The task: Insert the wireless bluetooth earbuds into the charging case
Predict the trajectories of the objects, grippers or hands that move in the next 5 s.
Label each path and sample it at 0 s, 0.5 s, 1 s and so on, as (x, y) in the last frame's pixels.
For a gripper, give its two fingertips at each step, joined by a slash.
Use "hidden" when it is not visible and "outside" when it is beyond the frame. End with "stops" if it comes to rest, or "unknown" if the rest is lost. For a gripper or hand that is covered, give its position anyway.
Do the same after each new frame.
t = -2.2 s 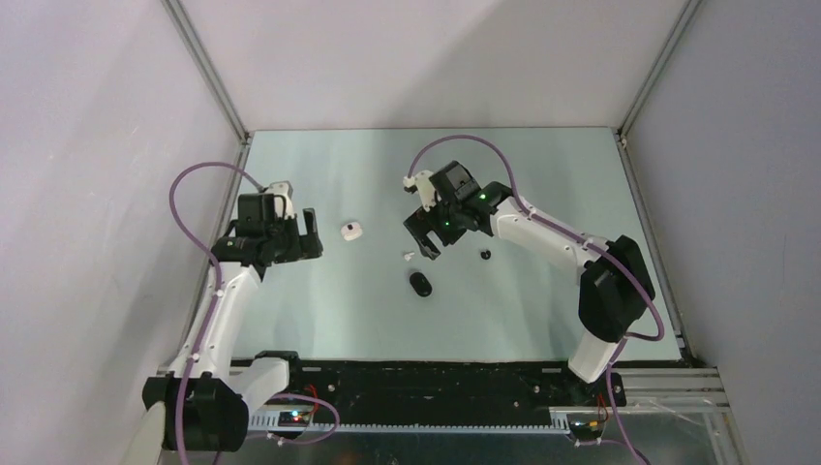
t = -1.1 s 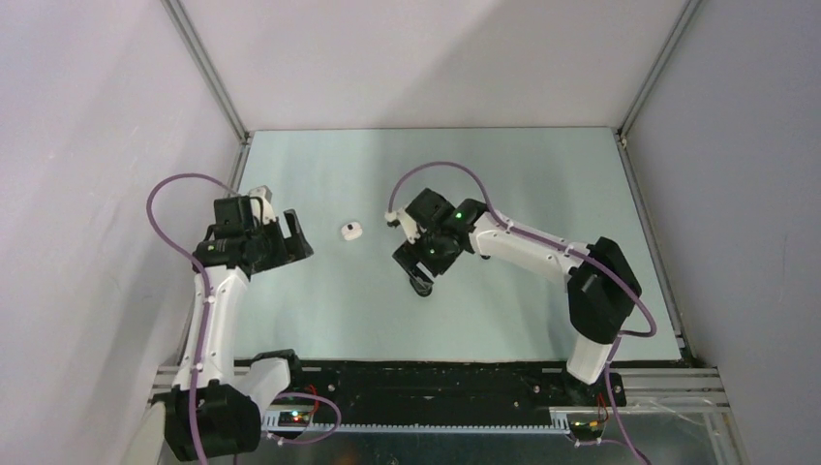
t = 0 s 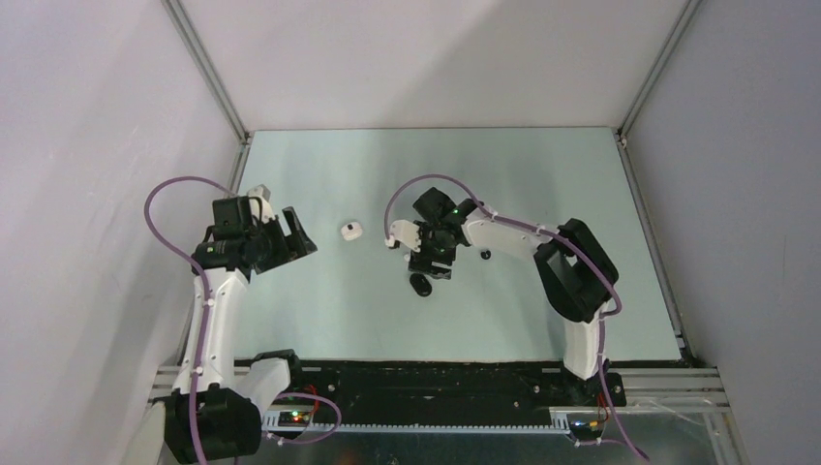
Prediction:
black charging case: (419, 284) (413, 287) (410, 285) (408, 283) (408, 283) (409, 283) (409, 283) (409, 278) (418, 212) (413, 171) (405, 168)
robot's left gripper: (285, 259)/(314, 247) (284, 257)/(314, 245) (285, 259)/(314, 247) (285, 259)/(314, 247) (285, 258)/(314, 247) (294, 261)/(321, 249) (294, 261)/(321, 249) (295, 262)/(322, 250) (319, 203)/(339, 198) (377, 163)/(388, 170) (386, 165)/(394, 170)
robot's right gripper: (435, 277)/(437, 250) (424, 288)/(422, 260) (418, 293)/(415, 266) (405, 284)/(404, 260) (412, 292)/(408, 267) (413, 288)/(407, 268) (414, 290)/(408, 271) (416, 290)/(411, 276) (419, 224)/(421, 208) (419, 178)/(425, 161) (406, 175)/(411, 157)

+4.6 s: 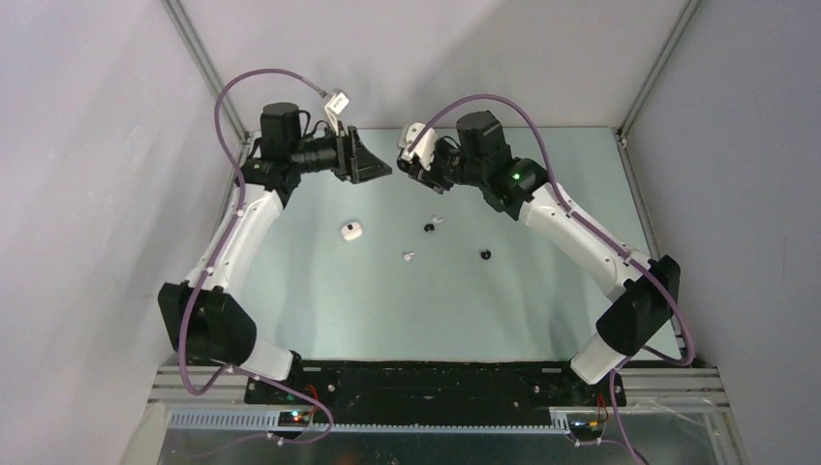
black charging case: (409, 167) (403, 169) (399, 170) (397, 171) (396, 168) (398, 185) (401, 218) (400, 237) (401, 237) (402, 232) (405, 228)
robot's left gripper: (381, 163)/(392, 169) (389, 164)/(396, 169) (396, 170)/(401, 175) (399, 172)/(403, 175) (400, 171)/(403, 173) (402, 190)/(404, 194) (399, 217)/(399, 227) (399, 238)/(399, 248) (401, 235)/(401, 245) (402, 229)/(402, 239) (403, 229)/(403, 239)
robot's right gripper: (413, 175)/(419, 157) (404, 172)/(409, 154) (399, 178)/(404, 160) (401, 180)/(405, 162) (401, 178)/(406, 161) (421, 172)/(438, 135) (417, 233)/(418, 199) (407, 237)/(408, 203) (405, 254)/(403, 218) (412, 235)/(415, 204) (414, 229)/(419, 201)

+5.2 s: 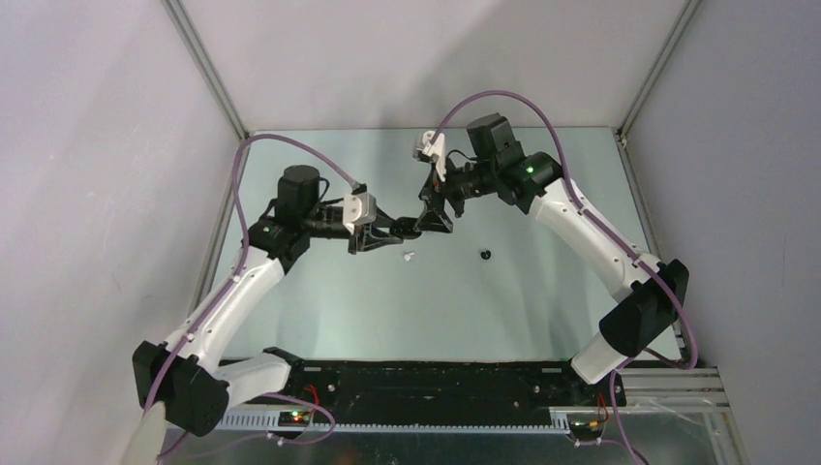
black charging case: (405, 227) (412, 215) (412, 211) (413, 213) (411, 211) (412, 210) (415, 214) (415, 216) (400, 199) (381, 194) (377, 197)
robot's left gripper: (404, 230)/(404, 239) (410, 217)/(411, 225) (410, 212)/(412, 220) (411, 214)/(412, 221) (410, 211)/(412, 220) (409, 209)/(413, 222) (410, 216)/(412, 223) (410, 220)/(412, 227) (394, 201)/(397, 207) (376, 199)/(379, 205) (375, 203)/(377, 208)
robot's right gripper: (414, 227)/(419, 198) (415, 216)/(419, 194) (417, 211)/(419, 199) (420, 211)/(420, 205) (418, 209)/(419, 203) (420, 206)/(421, 201) (421, 209)/(422, 205) (431, 192)/(438, 167) (478, 250)/(487, 235) (487, 268)/(486, 260) (484, 267)/(483, 259)

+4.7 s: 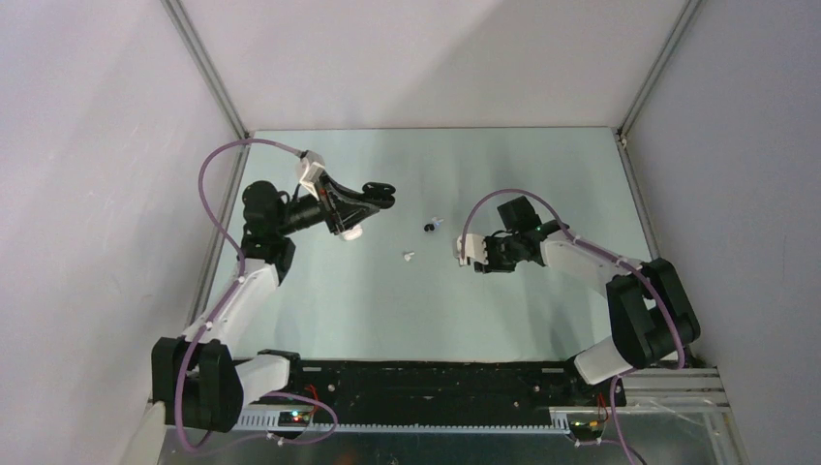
black charging case: (378, 195) (376, 198) (373, 197) (372, 197) (372, 197) (372, 197) (372, 198) (386, 211) (399, 227) (399, 235) (399, 238)
black earbud: hidden hidden hidden hidden hidden hidden (482, 241) (463, 233) (437, 228) (418, 235) (408, 239)
robot's left gripper: (375, 200)/(378, 205) (372, 204)/(375, 208) (370, 203)/(373, 207) (369, 203)/(373, 206) (369, 203)/(373, 207) (369, 205)/(373, 209) (369, 205)/(372, 209) (378, 205)/(380, 210) (399, 237)/(399, 244) stops
robot's right gripper: (485, 268)/(484, 259) (484, 262)/(483, 254) (488, 255)/(486, 248) (486, 255)/(485, 251) (487, 260)/(485, 255) (486, 258)/(482, 251) (483, 250)/(483, 249) (463, 203)/(463, 203) (429, 249)/(429, 249) (410, 239)/(410, 239) (404, 241)/(404, 241)

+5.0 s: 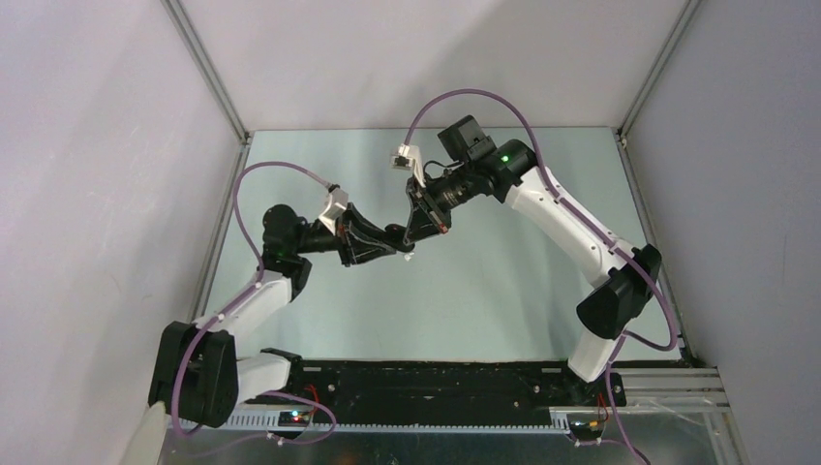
black charging case: (399, 238) (399, 237) (398, 236) (397, 236) (397, 235) (398, 237) (374, 215) (352, 200) (340, 196) (325, 191) (309, 187)
black earbud: (408, 239) (409, 238) (408, 238) (405, 239) (407, 243) (416, 274) (403, 280) hidden (399, 277) stops
robot's left gripper: (396, 240)/(396, 247) (395, 239)/(395, 246) (395, 239)/(395, 246) (394, 240)/(395, 247) (393, 239)/(394, 245) (393, 239)/(393, 246) (376, 222)/(379, 227) (343, 206)/(347, 209) (337, 199)/(341, 203) (326, 198)/(331, 201) (308, 194)/(314, 194)
robot's right gripper: (405, 241)/(405, 241) (405, 240)/(405, 240) (406, 238)/(406, 238) (403, 240)/(403, 240) (403, 235)/(404, 234) (402, 229)/(403, 225) (442, 249)/(446, 235) (405, 257)/(393, 240) (424, 257)/(415, 241) (397, 260)/(399, 255) (389, 277)/(391, 273)

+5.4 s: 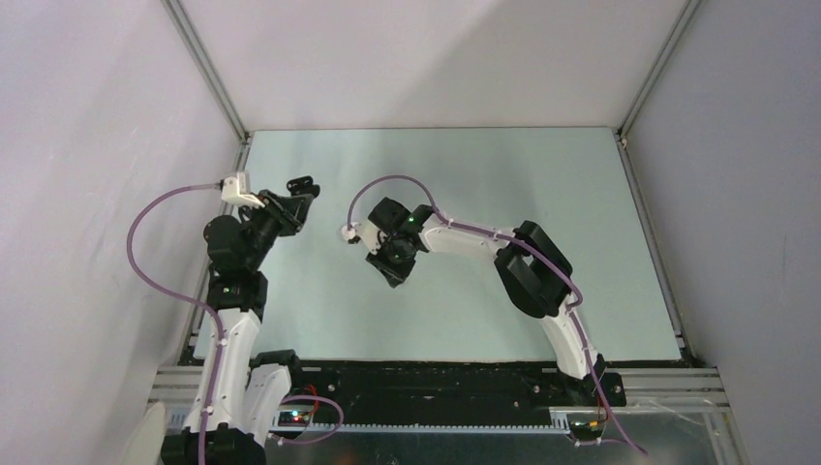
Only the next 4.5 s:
black charging case: (303, 189) (303, 189) (303, 189) (303, 188) (310, 185) (358, 208) (392, 218) stops
black earbud: hidden hidden hidden (403, 270) (403, 271) (409, 238) hidden hidden hidden hidden
robot's left gripper: (303, 195)/(309, 194) (303, 196)/(309, 195) (304, 195)/(310, 194) (304, 194)/(310, 192) (311, 192)/(317, 192) (370, 220)/(373, 224) (390, 221)/(391, 227) stops
robot's right gripper: (392, 285)/(394, 282) (397, 281)/(400, 277) (397, 281)/(401, 275) (405, 270)/(406, 267) (405, 271)/(406, 268) (415, 224)/(416, 222) (414, 225)/(415, 224) (410, 222)/(411, 221) (409, 222)/(409, 220) (402, 223)/(403, 221)

